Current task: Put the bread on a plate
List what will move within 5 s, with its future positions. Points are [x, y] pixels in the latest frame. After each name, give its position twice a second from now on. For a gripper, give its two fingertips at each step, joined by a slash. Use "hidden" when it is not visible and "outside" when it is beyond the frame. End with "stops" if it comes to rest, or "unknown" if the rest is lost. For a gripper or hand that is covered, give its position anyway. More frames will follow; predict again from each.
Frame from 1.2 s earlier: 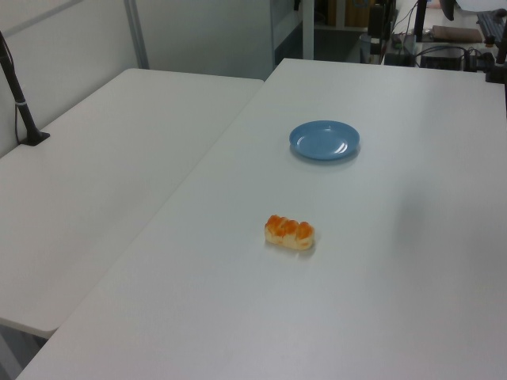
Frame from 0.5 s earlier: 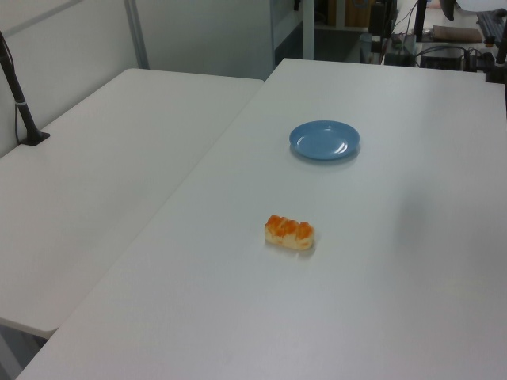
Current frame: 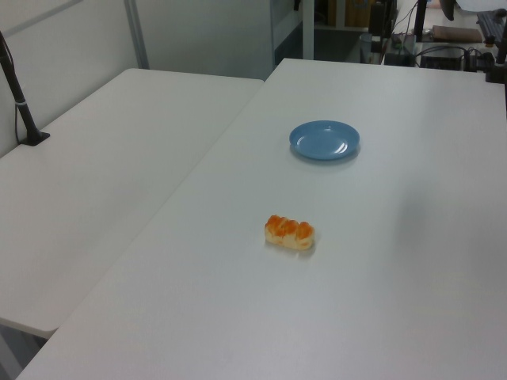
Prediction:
orange-topped bread roll: [289, 233] [289, 233] [289, 233] [289, 233] [289, 233] [289, 233] [289, 233] [289, 235] [284, 220] [303, 159] [316, 138]
gripper: [386, 38]/[377, 52] [386, 39]/[377, 53] [376, 49]/[367, 63] [354, 78]/[345, 93] [329, 122]/[319, 140] [306, 189]/[294, 211] [299, 213]/[284, 236] [295, 226]/[284, 245] [288, 222]/[283, 232] [303, 143]/[301, 150] [323, 131]/[321, 138]

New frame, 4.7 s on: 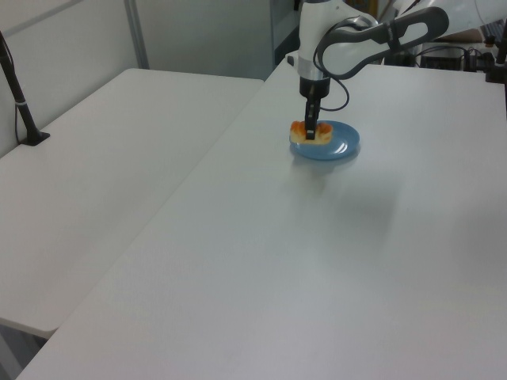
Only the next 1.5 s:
orange-topped bread roll: [311, 133] [319, 141] stops
gripper: [314, 131]/[313, 138] [324, 133]/[322, 142] [322, 111]/[318, 128] [347, 72]/[337, 88]

